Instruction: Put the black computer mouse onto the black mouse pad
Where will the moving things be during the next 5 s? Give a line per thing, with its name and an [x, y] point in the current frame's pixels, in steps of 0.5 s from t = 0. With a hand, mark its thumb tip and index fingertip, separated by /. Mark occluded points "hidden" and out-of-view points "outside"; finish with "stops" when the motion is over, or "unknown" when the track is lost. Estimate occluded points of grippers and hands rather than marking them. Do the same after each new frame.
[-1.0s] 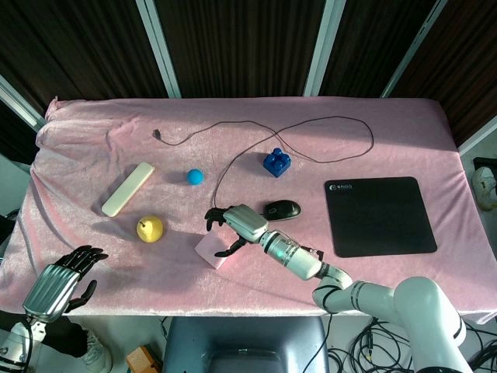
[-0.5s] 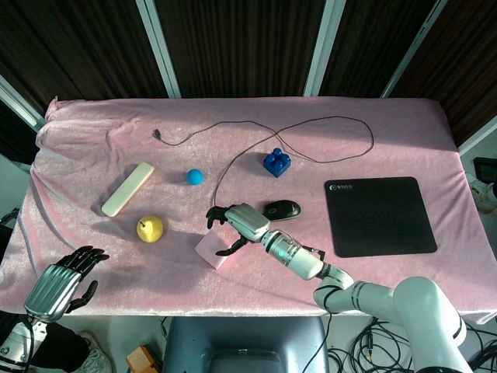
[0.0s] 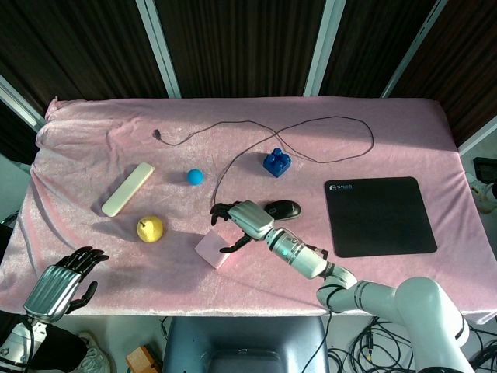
black computer mouse: [282, 211] [282, 211] [282, 211] [282, 211] [282, 211] [285, 209] [331, 205] [380, 221] stops
right robot hand: [220, 250]/[213, 225] [256, 227]/[251, 199] [283, 221]/[277, 190] [287, 224]/[281, 194] [282, 224]/[279, 199] [281, 222]/[280, 200] [327, 218]/[326, 194] [376, 234]/[377, 211] [372, 241]/[371, 207] [381, 256]/[389, 207] [404, 270]/[429, 218]

